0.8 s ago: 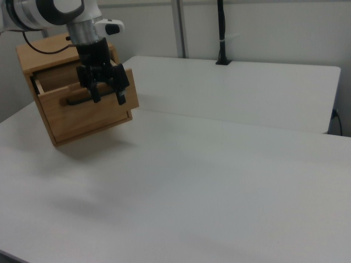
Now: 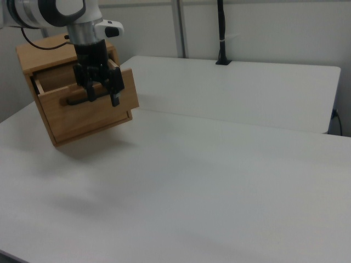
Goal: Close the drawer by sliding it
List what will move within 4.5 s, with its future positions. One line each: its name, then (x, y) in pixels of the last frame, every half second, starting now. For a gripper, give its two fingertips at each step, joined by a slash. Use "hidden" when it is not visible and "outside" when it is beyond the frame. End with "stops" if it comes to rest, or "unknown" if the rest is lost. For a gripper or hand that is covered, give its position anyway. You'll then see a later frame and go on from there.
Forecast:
wooden drawer with black handle: (85, 95) (85, 95) (84, 94) (83, 92) (82, 90) (80, 87) (78, 83) (76, 80) stops
black robot gripper: (93, 100)/(115, 105) (105, 103)/(113, 105) (106, 104)/(109, 105) (100, 104)/(102, 105) (93, 103)/(95, 104) (86, 96)/(88, 97) (79, 89)/(81, 90) (76, 86)/(79, 86) (91, 97)/(94, 97) (106, 108)/(109, 108)

